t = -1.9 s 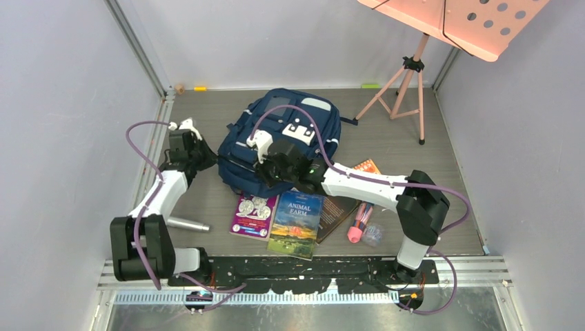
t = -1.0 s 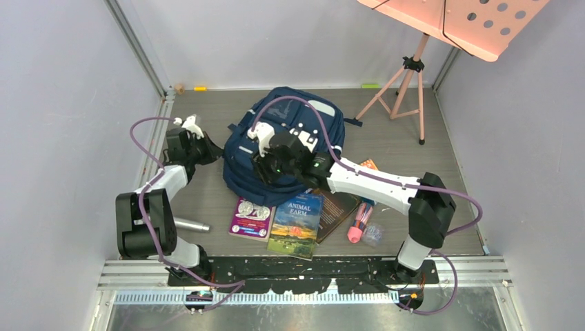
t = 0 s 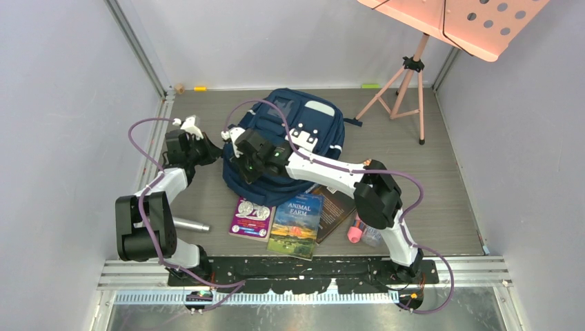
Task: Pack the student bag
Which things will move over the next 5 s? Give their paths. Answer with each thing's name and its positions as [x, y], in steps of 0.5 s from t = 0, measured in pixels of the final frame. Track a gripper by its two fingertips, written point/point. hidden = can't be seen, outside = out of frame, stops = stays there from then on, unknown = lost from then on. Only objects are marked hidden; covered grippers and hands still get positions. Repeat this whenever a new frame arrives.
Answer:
robot's left gripper: [219, 151]/[220, 151] [222, 150]/[223, 150] [225, 139]/[226, 139] [202, 144]/[217, 136] [232, 147]/[250, 144] [227, 149]/[246, 149] [227, 151]/[246, 152] [243, 161]/[261, 168] [264, 175]/[278, 188] [269, 180]/[280, 190] [267, 182]/[278, 194]
robot's right gripper: [242, 177]/[242, 177] [252, 180]/[252, 180] [254, 184]/[254, 183] [253, 192]/[263, 181] [275, 209]/[284, 197] [278, 203]/[283, 197] [281, 201]/[284, 198] [285, 196]/[286, 194] [288, 195]/[289, 194] stops

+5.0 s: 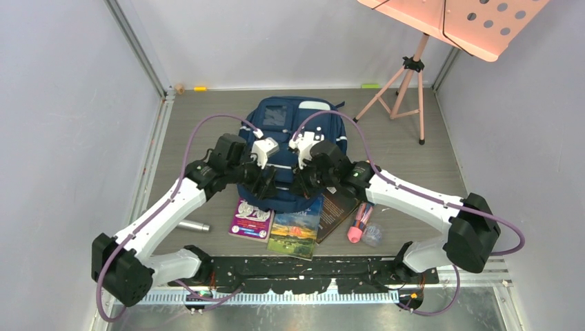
robot's left gripper: [266, 181]/[277, 193] [269, 183]/[276, 189] [273, 186]/[274, 187] [272, 184]/[273, 185] [273, 185]/[273, 185] [272, 181]/[275, 184] [272, 178]/[281, 187] [276, 181]/[277, 181] [275, 177]/[276, 178] [268, 168]/[283, 184] [270, 170]/[278, 179]
robot's right gripper: [290, 192]/[291, 191] [290, 193]/[291, 192] [286, 189]/[294, 183] [284, 189]/[292, 182] [287, 187]/[290, 185] [290, 186]/[290, 186] [290, 186]/[291, 185] [289, 187]/[292, 184] [288, 182]/[289, 181] [290, 176]/[290, 176] [292, 173]/[292, 173]

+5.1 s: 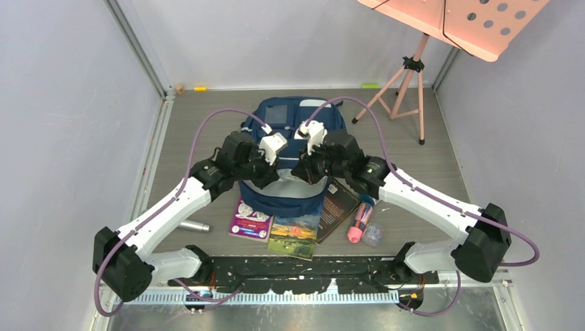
navy blue backpack: [292, 155] [288, 155] [266, 149] [242, 146] [232, 146] stops
Animal Farm book: [295, 225] [295, 225] [295, 225] [295, 225] [295, 225] [295, 225] [293, 227] [291, 230] [288, 233] [290, 210] [294, 172]
robot's left gripper: [275, 174]/[277, 176] [276, 148]/[277, 149] [249, 138]/[250, 139] [229, 139]/[231, 139] [225, 144]/[226, 144] [226, 144]/[227, 144] [227, 144]/[228, 145] [227, 145]/[228, 145] [227, 145]/[228, 145] [230, 140]/[256, 149] [266, 143]/[282, 162]
robot's right gripper: [293, 171]/[293, 171] [298, 146]/[298, 146] [272, 133]/[272, 133] [279, 134]/[301, 127] [319, 167]/[342, 166] [306, 196]/[324, 195] [309, 202]/[325, 199] [309, 208]/[318, 206] [309, 205]/[309, 205] [316, 181]/[316, 181] [321, 150]/[321, 150]

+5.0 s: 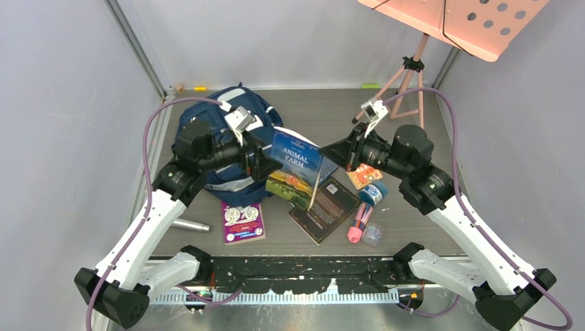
Animal Farm book: [294, 168] [289, 165] [287, 161] [288, 159] [303, 145] [334, 152] [337, 160] [319, 172] [291, 175] [272, 167] [256, 159]
robot's left gripper: [266, 144]/[282, 163] [283, 158]/[284, 160] [279, 157]/[280, 158] [279, 157]/[280, 158] [259, 142]/[277, 159] [254, 158]/[268, 170] [261, 169]/[265, 173] [261, 151]/[261, 152] [256, 140]/[256, 141] [260, 140]/[261, 140] [260, 143]/[261, 143]
robot's right gripper: [320, 150]/[321, 149] [317, 143]/[317, 143] [303, 154]/[318, 142] [295, 163]/[300, 156] [314, 146]/[316, 146] [339, 158]/[341, 157] [342, 165]/[345, 165] [324, 175]/[326, 177] [295, 173]/[296, 174] [276, 170]/[277, 172] [256, 157]/[256, 159]

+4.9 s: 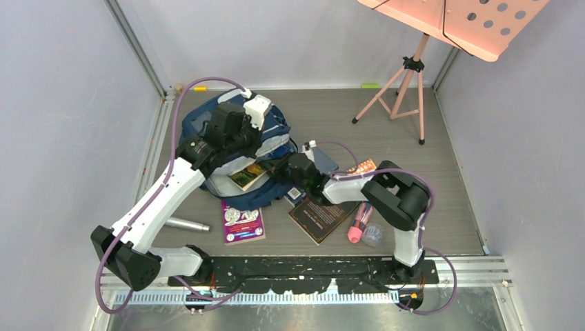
Animal Farm book: [259, 162] [246, 152] [246, 152] [246, 152] [246, 152] [246, 152] [246, 152] [246, 152] hidden hidden hidden
purple paperback book: [242, 220] [242, 220] [242, 220] [242, 220] [242, 220] [242, 220] [242, 220] [242, 220] [250, 225] [261, 231] [271, 237]
robot's left gripper: [260, 142]/[261, 143] [259, 139]/[259, 140] [258, 140]/[258, 140] [256, 140]/[257, 141] [255, 141]/[256, 141] [255, 142]/[256, 142] [255, 143]/[256, 143] [254, 142]/[255, 143] [254, 142]/[254, 143] [252, 142]/[255, 143] [240, 175]/[261, 177]
robot's right gripper: [261, 164]/[262, 165] [250, 149]/[251, 151] [251, 147]/[258, 155] [260, 156]/[272, 164] [268, 150]/[287, 150] [285, 191]/[304, 188] [253, 225]/[271, 223] [249, 228]/[267, 228] [254, 229]/[255, 229] [272, 232]/[273, 232] [292, 236]/[293, 236]

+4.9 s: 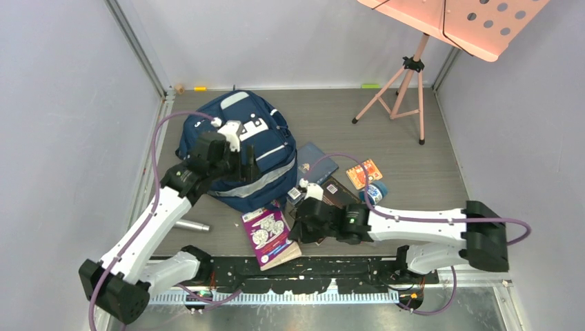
purple paperback book: [271, 237] [272, 239] [272, 239] [272, 238] [273, 238] [271, 236] [276, 218] [282, 199] [286, 181] [284, 182] [281, 177]
robot's left gripper: [239, 169]/[260, 171] [254, 206]/[271, 201] [257, 221]/[275, 213] [235, 239]/[256, 227] [248, 237]/[261, 226] [250, 236]/[255, 231] [246, 234]/[261, 224] [258, 193]/[276, 191] [277, 180]/[286, 183] [276, 182]/[278, 184] [272, 178]/[273, 182]
robot's right gripper: [291, 237]/[291, 237] [292, 234]/[292, 234] [294, 236]/[295, 236] [290, 237]/[302, 235] [280, 232]/[295, 229] [268, 231]/[277, 231] [283, 238]/[289, 237] [309, 208]/[316, 204] [289, 183]/[295, 180] [290, 177]/[310, 168] [288, 188]/[299, 172]

